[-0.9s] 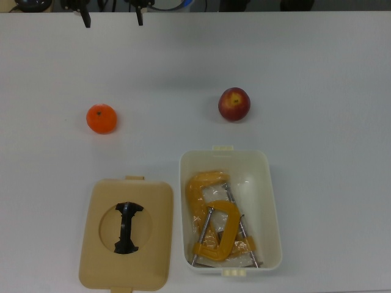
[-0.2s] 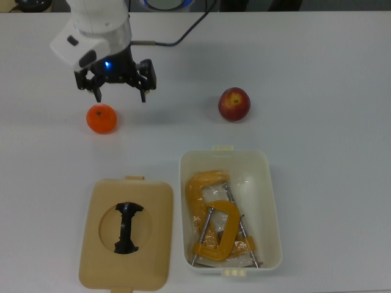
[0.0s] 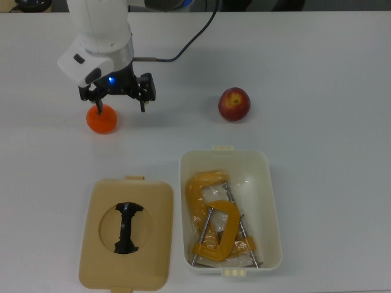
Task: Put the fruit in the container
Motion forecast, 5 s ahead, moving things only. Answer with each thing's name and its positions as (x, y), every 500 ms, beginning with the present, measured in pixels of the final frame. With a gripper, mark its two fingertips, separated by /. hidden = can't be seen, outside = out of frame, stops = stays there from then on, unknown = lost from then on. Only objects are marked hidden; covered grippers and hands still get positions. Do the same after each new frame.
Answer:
orange: (101, 119) (101, 119) (101, 119) (100, 120) (106, 115) (161, 146) (200, 181) (200, 193) stops
gripper: (103, 110)/(142, 110) (82, 111)/(120, 114) (85, 116)/(121, 118) (88, 121)/(117, 123) (82, 114)/(116, 120) (157, 143)/(190, 153) (183, 167)/(221, 183) (195, 107)/(236, 115) (216, 87)/(253, 90) (214, 95)/(247, 98) (217, 106)/(248, 109)

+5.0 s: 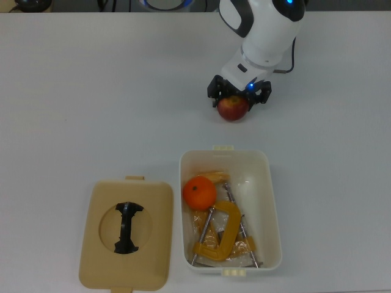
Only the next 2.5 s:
red apple: (233, 105) (233, 114) (221, 125) (227, 178) (244, 184) (244, 184)
gripper: (217, 106)/(248, 109) (216, 115)/(246, 119) (202, 126)/(241, 135) (193, 159)/(232, 175) (186, 103)/(228, 113) (156, 61)/(199, 63)

